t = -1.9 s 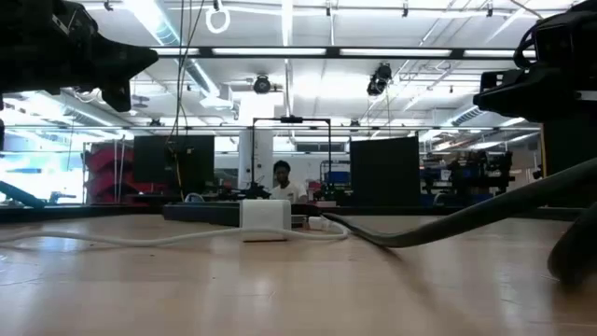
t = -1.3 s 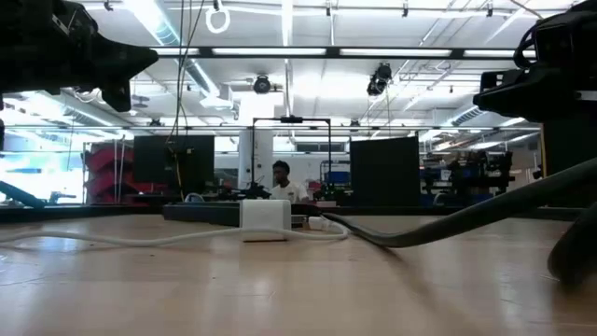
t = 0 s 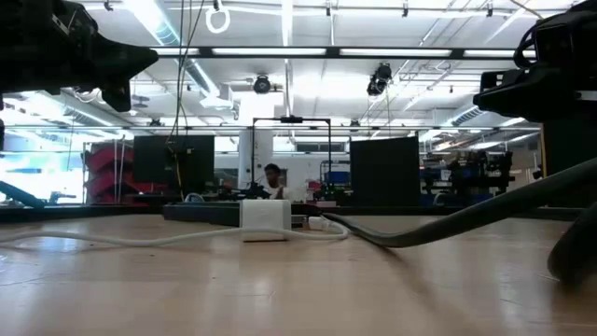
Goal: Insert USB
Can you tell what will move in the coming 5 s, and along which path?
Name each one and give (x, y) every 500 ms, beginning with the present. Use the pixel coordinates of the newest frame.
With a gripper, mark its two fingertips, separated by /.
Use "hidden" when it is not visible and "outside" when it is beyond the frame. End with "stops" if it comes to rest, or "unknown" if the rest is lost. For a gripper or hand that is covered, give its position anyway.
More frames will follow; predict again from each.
robot's left gripper: (156, 56)/(156, 56) (156, 56)/(156, 56) (156, 56)/(156, 56) (156, 56)/(156, 56) (156, 56)/(156, 56) (156, 56)/(156, 56) (156, 49)/(156, 49) (146, 10)/(146, 10) (154, 48)/(154, 48) (190, 30)/(189, 30) (231, 31)/(223, 20)

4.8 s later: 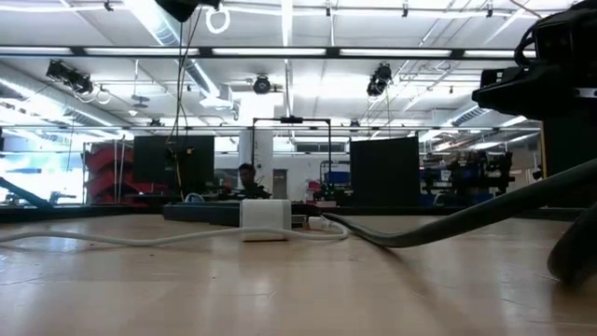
robot's left gripper: (219, 1)/outside (249, 76)/(236, 58) (270, 153)/(260, 142) (267, 194)/(260, 190) (267, 165)/(260, 164) (270, 166)/(263, 167) (258, 170)/(248, 173) (281, 157)/(270, 163) (317, 127)/(305, 129) (321, 143)/(309, 144) (320, 192)/(311, 198)

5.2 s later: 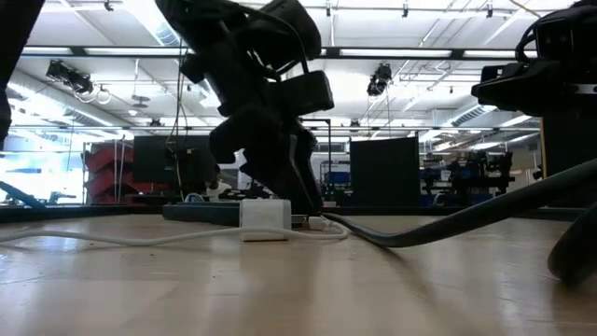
white USB cable: (191, 236) (191, 236) (193, 236) (189, 222) (159, 138) (110, 59) (70, 225) (91, 240) (104, 248) stops
robot's left gripper: (320, 204)/(311, 209) (320, 217)/(311, 222) (320, 230)/(314, 234) (326, 221)/(326, 221) (311, 29)/(310, 29) (146, 90)/(146, 90) (108, 220)/(105, 221) (159, 204)/(128, 211) (183, 170)/(190, 158) (176, 153)/(176, 152) (216, 180)/(216, 180)
robot's right gripper: (476, 95)/(475, 95) (476, 95)/(475, 95) (476, 95)/(475, 95) (476, 95)/(475, 95) (476, 95)/(475, 95) (476, 94)/(475, 94) (476, 94)/(475, 94) (475, 94)/(475, 94) (476, 94)/(475, 94) (476, 94)/(475, 94) (474, 79)/(473, 79)

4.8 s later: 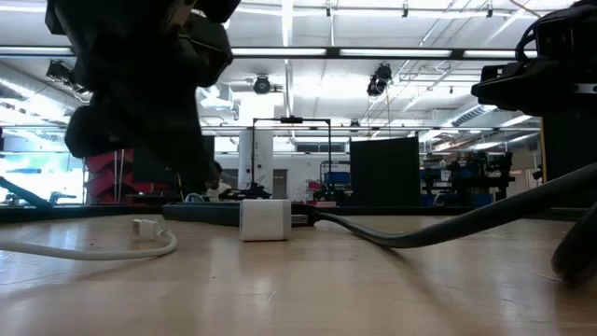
white USB cable: (104, 248) (108, 247) (111, 246) (114, 245) (114, 245) (114, 245) (114, 245) (106, 245) (99, 245) (104, 243) (126, 235)
robot's left gripper: (203, 177)/(203, 177) (156, 199)/(156, 199) outside (104, 194)/(106, 194) (169, 209)/(205, 198) (170, 211)/(220, 197) (161, 213)/(204, 203) (163, 244)/(208, 234) (156, 247)/(191, 241) (172, 242)/(174, 241) (216, 209)/(216, 209)
robot's right gripper: (475, 94)/(475, 94) (473, 74)/(473, 74) (485, 50)/(484, 50) (511, 17)/(510, 17) (501, 34)/(500, 34) (502, 33)/(501, 33) (487, 45)/(486, 46) (485, 46)/(485, 46) (482, 45)/(481, 45) (479, 46)/(479, 46) (468, 37)/(468, 37)

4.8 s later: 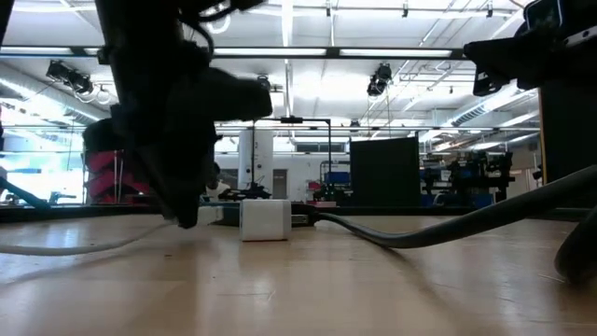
white USB cable: (119, 239) (135, 230) (113, 216) (101, 211) (103, 211) (104, 203) (101, 177) (122, 162) (127, 163) (121, 173) (118, 181)
robot's left gripper: (187, 226)/(188, 226) (208, 199)/(208, 199) (152, 202)/(152, 202) (131, 206)/(131, 206) (130, 207)/(130, 207) (133, 201)/(133, 201) (130, 173)/(130, 173) (176, 136)/(176, 136) (189, 132)/(189, 132) (179, 145)/(179, 145) (173, 156)/(173, 156)
robot's right gripper: (468, 51)/(468, 51) (440, 36)/(439, 36) (373, 106)/(373, 106) (275, 156)/(263, 154) (268, 184)/(258, 185) (265, 190)/(257, 188) (266, 194)/(259, 191) (273, 194)/(260, 194) (271, 194)/(259, 195) (226, 235)/(221, 233) (230, 233)/(226, 234)

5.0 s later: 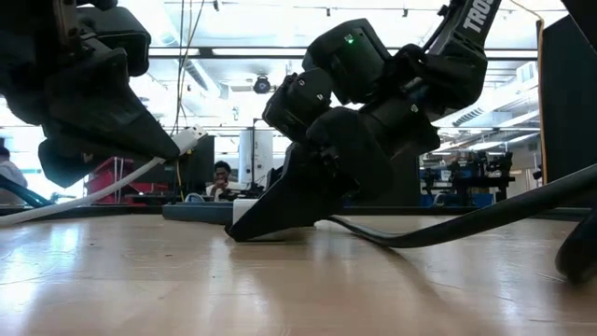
white USB cable: (118, 181) (112, 178) (94, 115) (83, 65) (99, 68) (101, 68) (95, 93) (96, 97) (94, 91) (88, 83) (84, 77)
white USB charger block: (258, 219) (259, 219) (249, 153) (241, 99) (238, 93) (234, 102) (225, 92) (222, 102) (215, 103) (204, 94) (196, 87)
robot's left gripper: (173, 156)/(173, 156) (156, 165)/(156, 165) (79, 105)/(79, 105) (48, 55)/(48, 55) (109, 69)/(109, 69) (108, 69)/(108, 69) (120, 106)/(120, 106) (116, 102)/(116, 102) (109, 99)/(109, 99) (111, 93)/(111, 93) (141, 93)/(141, 93)
robot's right gripper: (230, 233)/(226, 234) (232, 246)/(232, 243) (203, 204)/(200, 186) (189, 116)/(190, 95) (187, 107)/(188, 85) (185, 115)/(186, 93) (180, 104)/(182, 84) (171, 127)/(172, 105) (155, 97)/(157, 78) (143, 103)/(144, 83) (145, 105)/(147, 85)

